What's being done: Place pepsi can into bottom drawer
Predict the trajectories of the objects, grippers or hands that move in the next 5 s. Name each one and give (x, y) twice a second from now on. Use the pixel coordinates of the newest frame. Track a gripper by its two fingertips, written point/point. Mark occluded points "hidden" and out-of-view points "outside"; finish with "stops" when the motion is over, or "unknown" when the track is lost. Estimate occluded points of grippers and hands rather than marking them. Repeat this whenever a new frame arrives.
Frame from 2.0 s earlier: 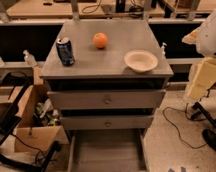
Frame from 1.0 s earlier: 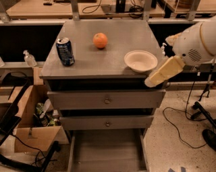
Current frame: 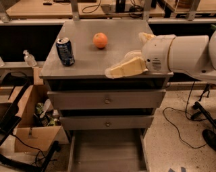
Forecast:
blue pepsi can: (65, 52) (65, 52) (65, 52) (65, 52) (65, 52) (65, 52) (65, 52) (64, 52) (61, 52) (59, 52) (59, 51)
robot gripper with yellow fingers: (106, 73)/(140, 35) (102, 69)/(137, 34) (89, 64)/(124, 33) (72, 60)/(107, 31) (55, 56)/(89, 29) (54, 56)/(87, 29) (48, 54)/(81, 29) (44, 53)/(73, 31) (45, 53)/(66, 38) (45, 53)/(59, 42) (46, 52)/(59, 41)

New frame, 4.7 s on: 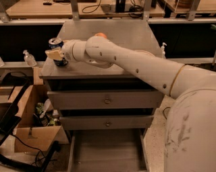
blue pepsi can: (58, 52) (59, 50) (59, 55) (74, 73) (105, 90) (112, 94) (118, 98) (120, 99) (131, 105) (139, 116) (137, 118)
robot gripper with yellow fingers: (46, 53)/(58, 43) (46, 51)/(59, 40) (44, 56)/(60, 43) (60, 76)/(76, 61) (91, 89)/(107, 80) (99, 92)/(113, 85) (107, 95)/(120, 89) (109, 97)/(122, 90) (121, 105)/(133, 96) (130, 116)/(141, 106) (128, 118)/(139, 107)

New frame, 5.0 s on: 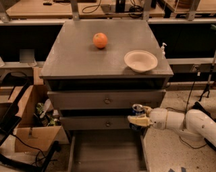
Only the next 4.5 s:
blue pepsi can: (137, 118) (132, 125) (128, 132) (126, 138) (127, 139) (116, 142) (106, 143) (99, 147) (97, 148) (96, 148)
robot gripper with yellow fingers: (128, 118)/(139, 107) (124, 126)/(134, 115) (121, 134)/(130, 123) (119, 140)/(127, 129) (120, 142)/(128, 131) (110, 144)/(117, 133) (99, 146)/(106, 135) (92, 150)/(98, 139) (90, 152)/(96, 140) (90, 151)/(95, 139)

